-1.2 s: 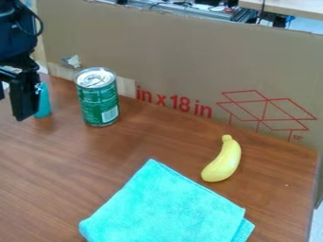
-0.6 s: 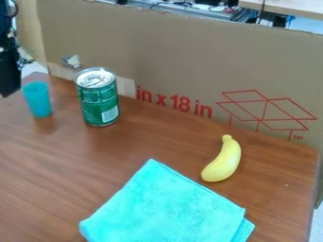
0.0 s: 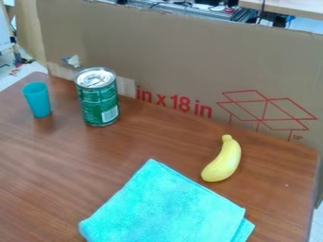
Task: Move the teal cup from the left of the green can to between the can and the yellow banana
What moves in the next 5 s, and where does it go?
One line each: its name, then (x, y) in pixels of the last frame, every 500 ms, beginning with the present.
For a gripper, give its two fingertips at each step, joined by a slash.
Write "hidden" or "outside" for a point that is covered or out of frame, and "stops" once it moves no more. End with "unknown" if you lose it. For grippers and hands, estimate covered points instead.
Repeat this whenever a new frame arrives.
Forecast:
teal plastic cup: (38, 99) (38, 99) (38, 99) (38, 99) (38, 99) (41, 97) (42, 101) (35, 87) (50, 57) (99, 74) (147, 91)
black robot gripper: outside outside (0, 81)/(8, 82) (0, 84)/(16, 84) (3, 86)/(27, 84) (15, 94)/(43, 90) (17, 101)/(39, 96) (18, 86)/(29, 83) (35, 54)/(44, 52) (83, 71)/(93, 69) (131, 88)/(141, 87)

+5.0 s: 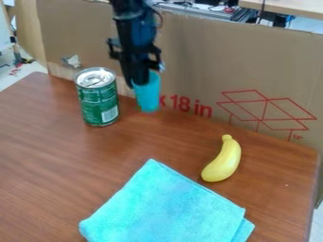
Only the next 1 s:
teal plastic cup: (147, 91) (157, 123) (165, 131)
black robot gripper: (131, 88)/(141, 87) (143, 118)/(152, 119) (151, 126)/(160, 127)

